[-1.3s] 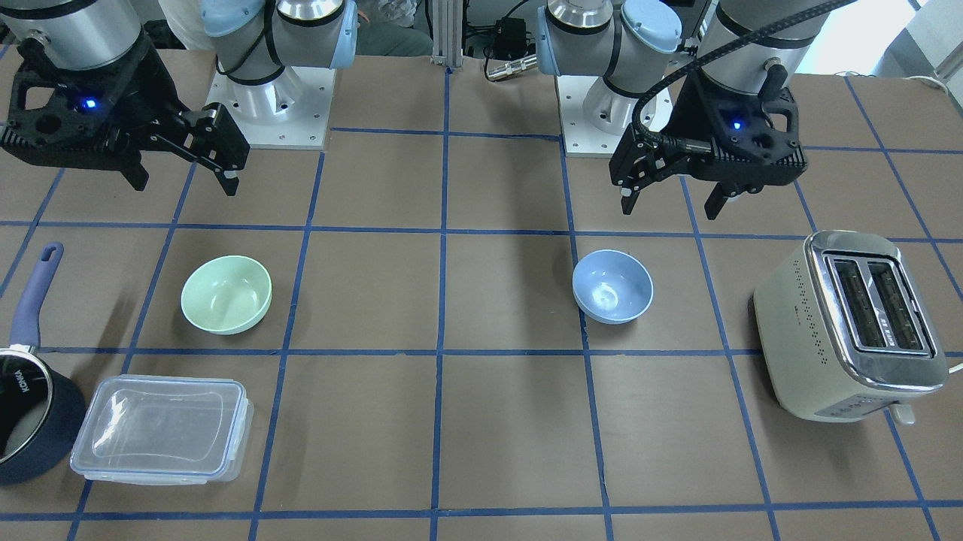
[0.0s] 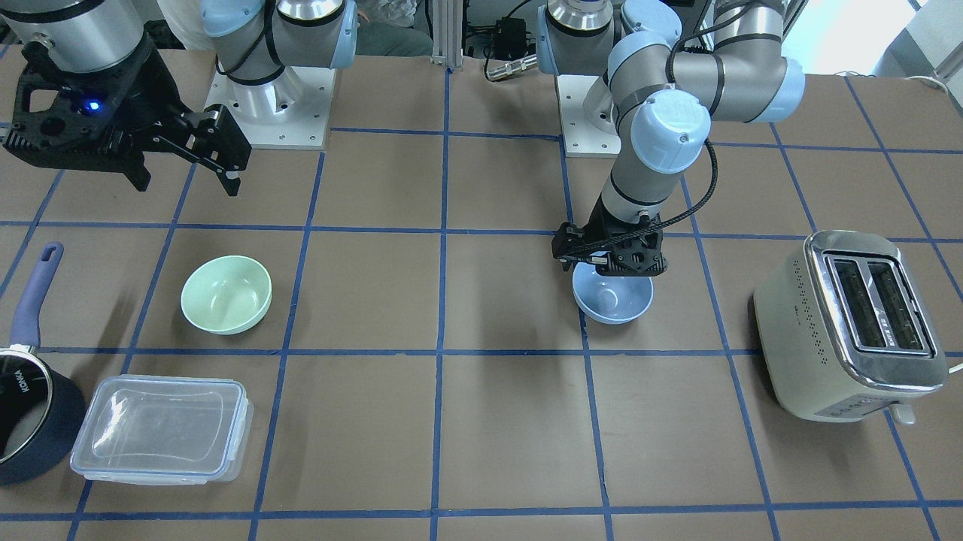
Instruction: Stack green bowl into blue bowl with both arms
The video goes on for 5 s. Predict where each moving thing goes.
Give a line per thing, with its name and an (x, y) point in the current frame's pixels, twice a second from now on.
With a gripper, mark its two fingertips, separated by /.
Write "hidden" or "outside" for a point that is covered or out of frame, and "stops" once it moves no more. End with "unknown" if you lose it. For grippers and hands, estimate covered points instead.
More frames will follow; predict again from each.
blue bowl: (612, 287) (608, 291) (603, 295) (561, 304) (478, 317) (449, 324) stops
green bowl: (226, 295) (226, 295) (226, 295) (226, 295) (226, 295) (226, 295) (224, 293) (220, 291) (230, 293) (259, 300) (324, 304)
robot's left gripper: (620, 266)/(567, 266) (606, 279)/(559, 279) (582, 288)/(565, 287) (527, 310)/(524, 310) (431, 323)/(428, 323) (411, 325)/(408, 325) (442, 331)/(397, 332) (562, 336)/(496, 332) (704, 244)/(629, 235) (733, 207)/(655, 200) (731, 214)/(653, 206)
robot's right gripper: (233, 189)/(151, 185) (234, 190)/(152, 186) (235, 193)/(152, 190) (240, 197)/(157, 194) (240, 204)/(158, 207) (219, 254)/(152, 256) (217, 289)/(160, 290) (210, 294)/(174, 294) (193, 298)/(187, 298) (211, 305)/(208, 305) (310, 295)/(307, 295)

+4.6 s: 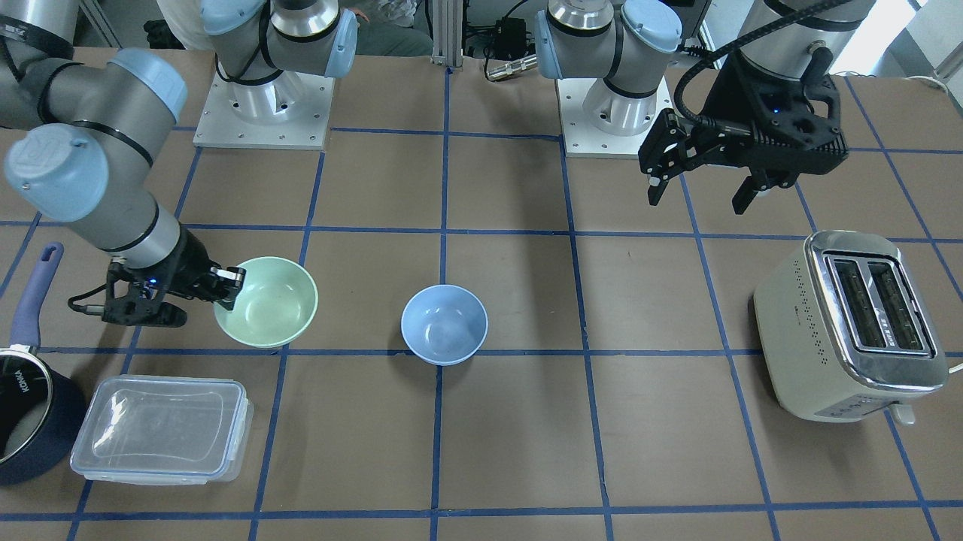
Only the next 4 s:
green bowl: (266, 302) (344, 304) (422, 306) (443, 316) stops
robot's right gripper: (231, 304)/(228, 304) (338, 293)/(335, 292) (399, 302)/(396, 302) (406, 309)/(401, 309) (414, 312)/(366, 310) (360, 286)/(295, 281) (253, 243)/(175, 239) (205, 196)/(123, 194) (210, 184)/(129, 181)

